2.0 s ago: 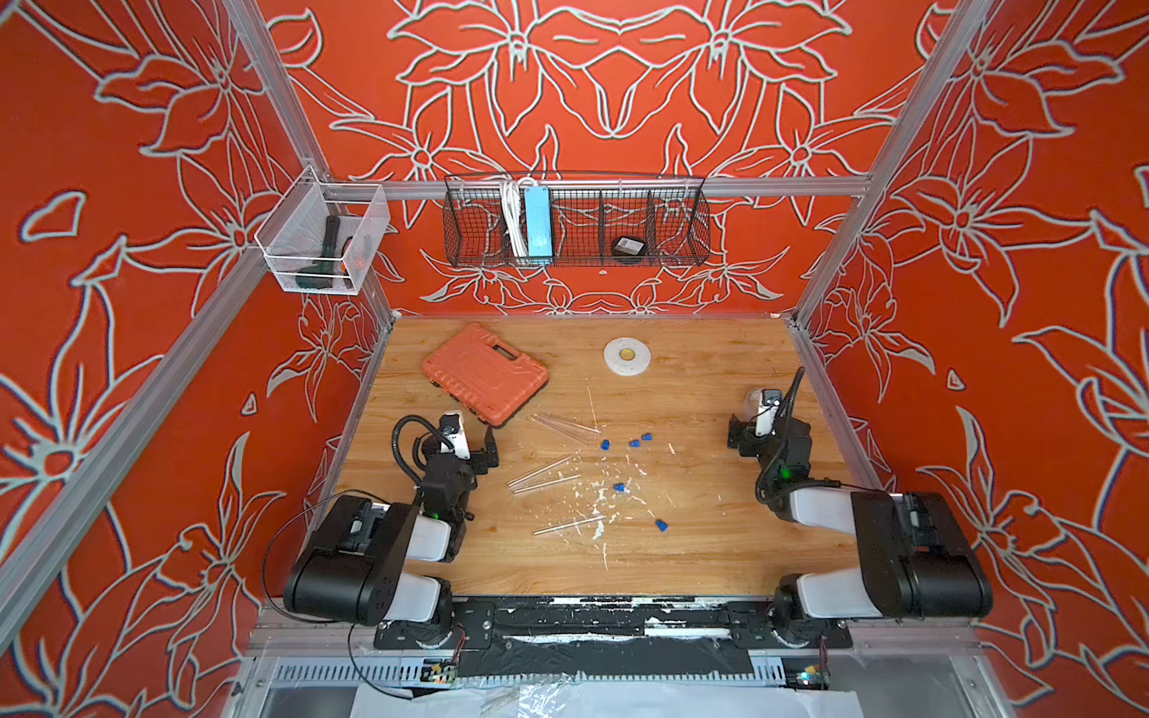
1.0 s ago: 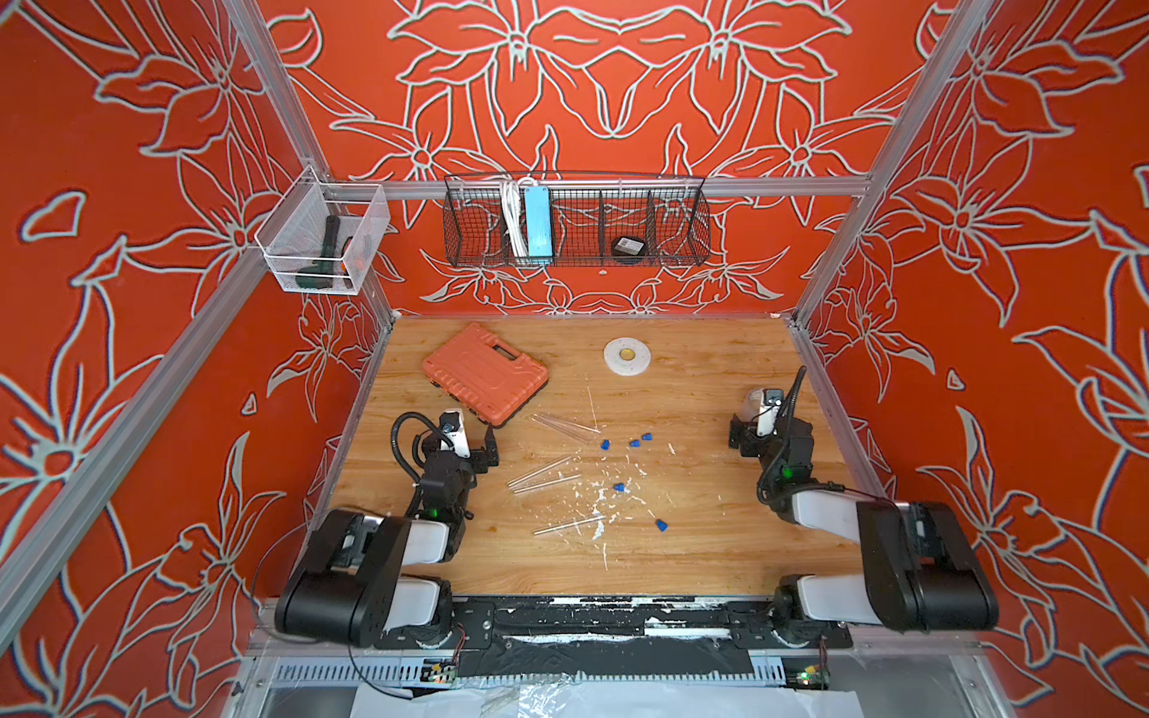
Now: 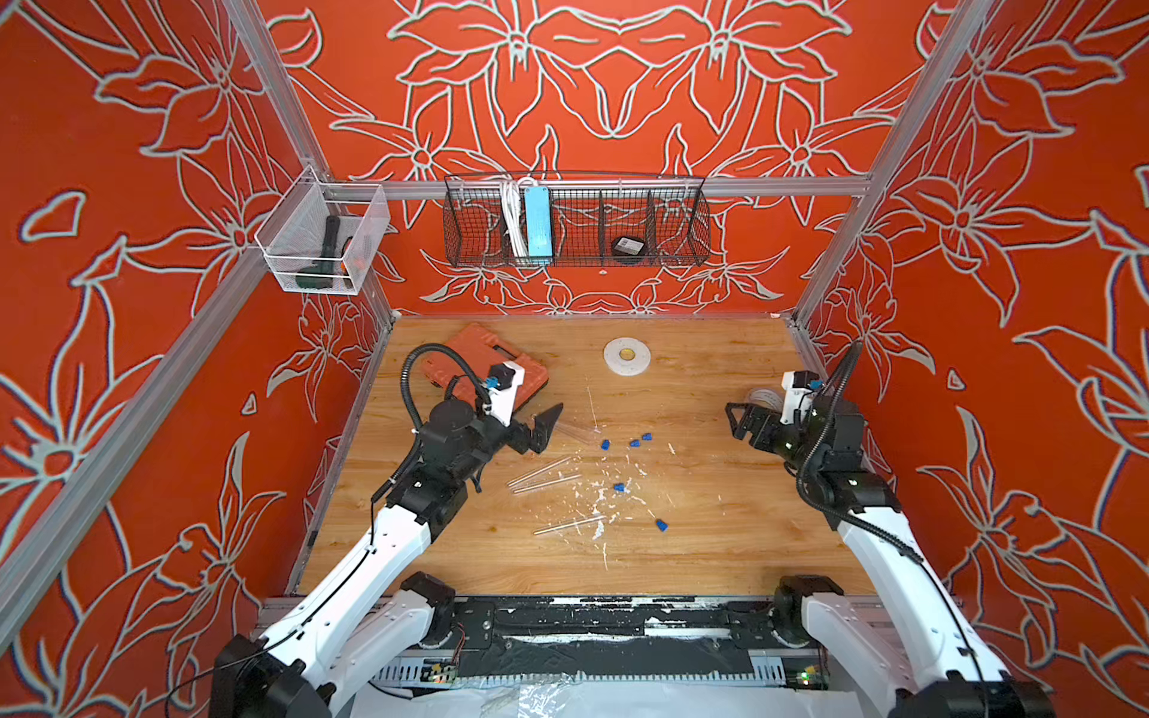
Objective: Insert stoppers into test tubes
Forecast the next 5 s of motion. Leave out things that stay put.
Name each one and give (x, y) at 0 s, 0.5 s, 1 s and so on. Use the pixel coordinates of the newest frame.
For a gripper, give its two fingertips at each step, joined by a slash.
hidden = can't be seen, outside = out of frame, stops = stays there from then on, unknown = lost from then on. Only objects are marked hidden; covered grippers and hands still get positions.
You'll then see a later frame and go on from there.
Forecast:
left gripper: (522, 391)/(562, 404) (542, 472)/(563, 491) (553, 508)/(564, 535) (564, 509)/(573, 537) (571, 512)/(579, 537) (573, 516)/(581, 532) (574, 518)/(580, 527) stops
right gripper: (727, 406)/(752, 402) (721, 418)/(743, 413) (714, 423)/(730, 418) (711, 425)/(720, 421) (711, 425)/(718, 422) (711, 427)/(717, 423) (696, 438)/(700, 433) (658, 461)/(661, 456) (619, 485)/(621, 479) (617, 490)/(619, 483) (616, 495)/(616, 487)

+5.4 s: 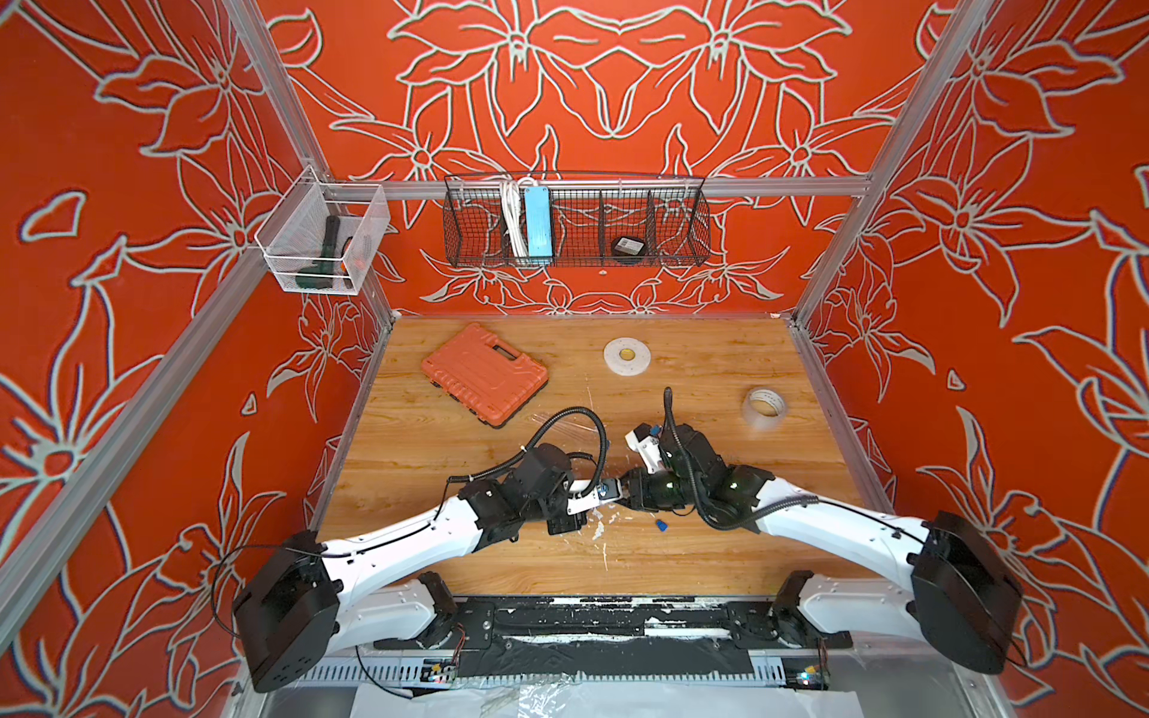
left gripper: (574, 512)/(582, 519) (571, 513)/(578, 520) (567, 516)/(574, 523) (569, 509)/(576, 516) (575, 495)/(582, 502) (566, 480)/(573, 488) (562, 476)/(569, 483) (562, 476)/(569, 483) (562, 476)/(569, 483) (560, 472)/(567, 479) (555, 468)/(564, 476)
right gripper: (614, 499)/(614, 490) (611, 496)/(611, 487) (609, 494)/(609, 486) (617, 486)/(618, 480) (631, 474)/(633, 469) (660, 515)/(651, 501) (666, 539)/(651, 514) (663, 541)/(647, 514) (661, 540)/(644, 513) (652, 544)/(634, 517) (644, 546)/(625, 521)

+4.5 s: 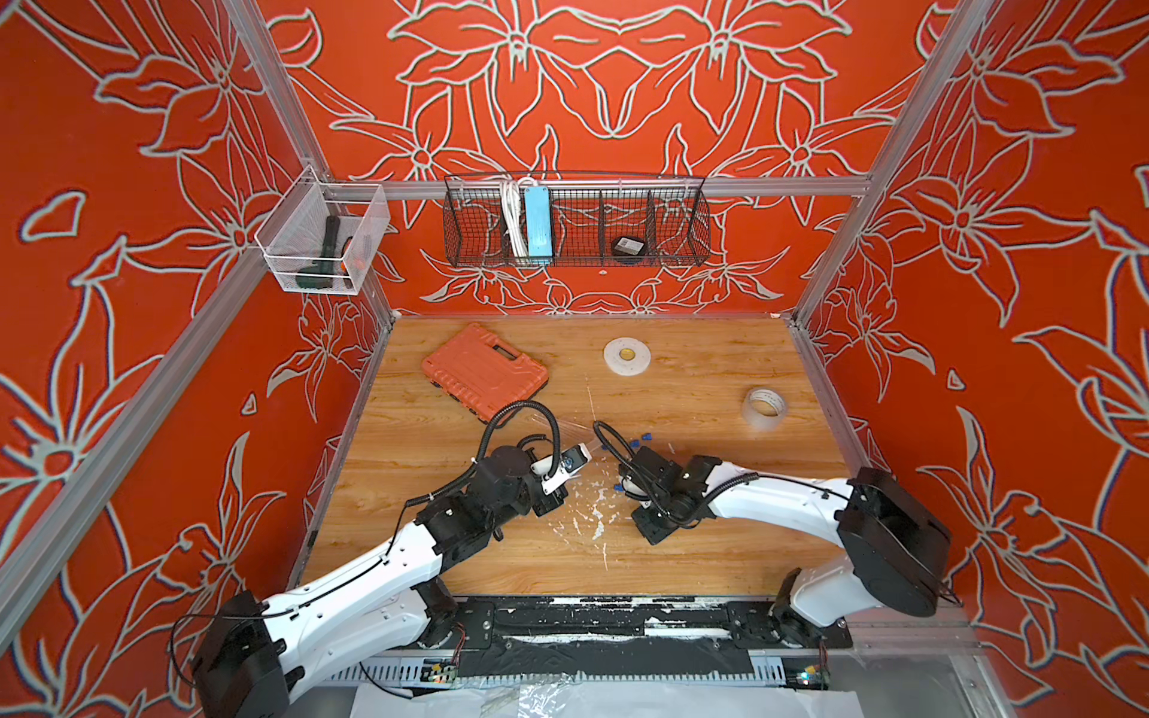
clear test tube: (574, 456) (567, 452) (566, 452) (566, 452) (566, 452) (564, 458) (564, 474) (554, 464) (548, 458) hidden hidden
left gripper: (560, 472)/(567, 479) (555, 468)/(564, 476) (555, 468)/(562, 476) (555, 468)/(562, 476) (555, 468)/(562, 476) (552, 474)/(559, 481) (546, 485)/(554, 492) (539, 478)/(548, 485) (524, 474)/(533, 481) (506, 473)/(515, 480) (503, 472)/(512, 479)
right gripper: (652, 544)/(634, 517) (644, 546)/(625, 521) (646, 549)/(626, 524) (645, 548)/(625, 523) (644, 547)/(625, 522) (654, 540)/(633, 515) (668, 520)/(645, 503) (653, 527)/(639, 513) (639, 525)/(630, 513) (624, 514)/(616, 503) (614, 514)/(606, 503)

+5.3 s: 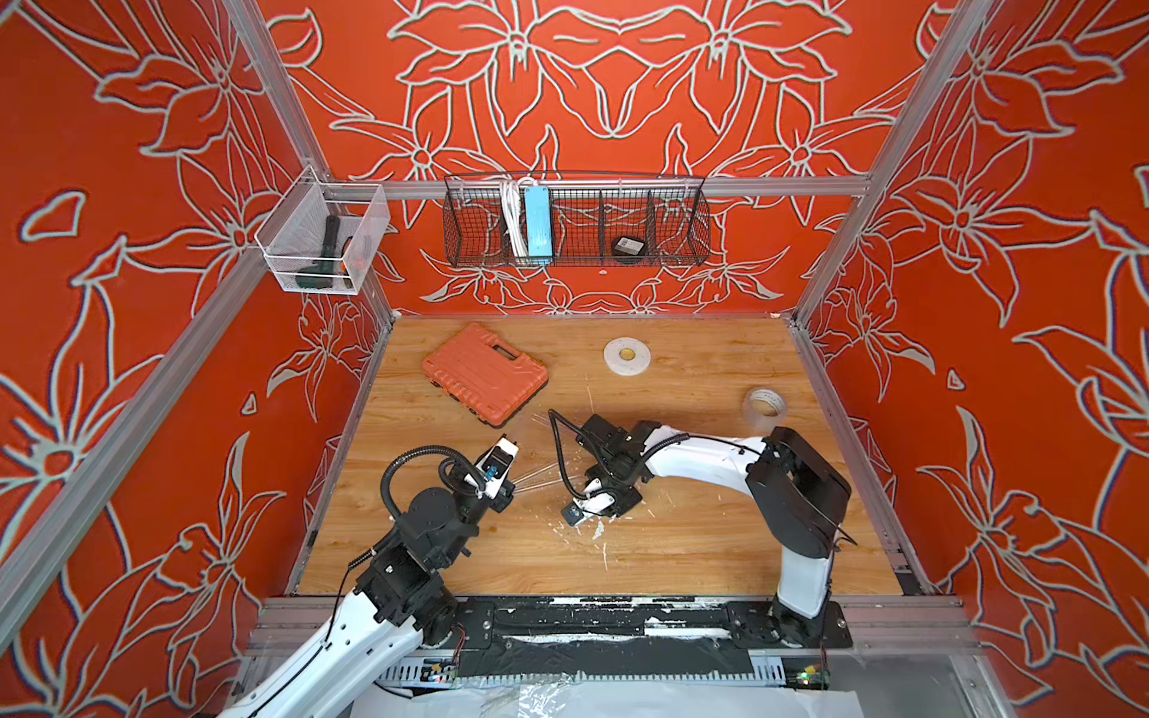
clear test tube: hidden hidden hidden hidden hidden hidden (535, 468) (566, 498) (576, 503) stops
blue stopper: hidden hidden hidden hidden hidden hidden hidden (629, 501) (614, 516) stops
left gripper: (503, 472)/(512, 479) (503, 472)/(512, 479) (503, 472)/(512, 479) (503, 472)/(512, 479) (503, 472)/(512, 479) (505, 468)/(514, 475) (525, 473)/(530, 481) (556, 489)/(555, 499) (566, 486)/(562, 499) stops
right gripper: (610, 517)/(603, 506) (611, 518)/(604, 508) (612, 518)/(605, 509) (611, 519)/(605, 511) (611, 519)/(606, 512) (622, 513)/(618, 506) (633, 507)/(630, 498) (631, 508)/(631, 498) (616, 522)/(618, 513) stops

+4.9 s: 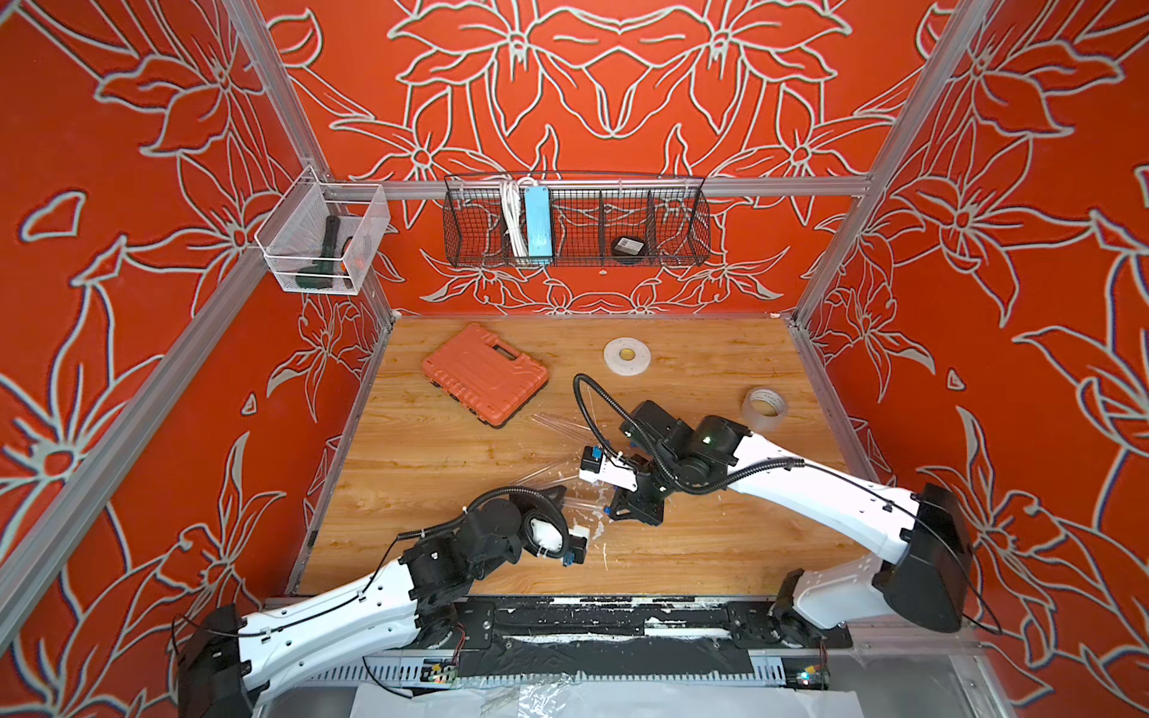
clear test tube: (574, 504) (574, 504) (572, 503) (571, 503) (571, 502) (572, 505) (582, 518) (583, 488) stops
blue stopper: (607, 512) hidden hidden hidden hidden hidden (615, 526) (616, 478) (605, 458) stops
left gripper: (566, 486)/(562, 499) (564, 485)/(560, 499) (562, 484)/(557, 498) (560, 483)/(555, 497) (560, 483)/(554, 497) (562, 487)/(557, 500) (578, 500)/(574, 514) (583, 478)/(586, 490) (582, 469)/(588, 480) stops
right gripper: (609, 517)/(610, 508) (606, 517)/(608, 508) (603, 517)/(605, 508) (600, 517)/(601, 508) (599, 517)/(600, 508) (595, 511)/(594, 500) (598, 477)/(599, 470) (666, 460)/(668, 451) (654, 462)/(655, 453) (628, 453)/(629, 444) (615, 458)/(615, 451)

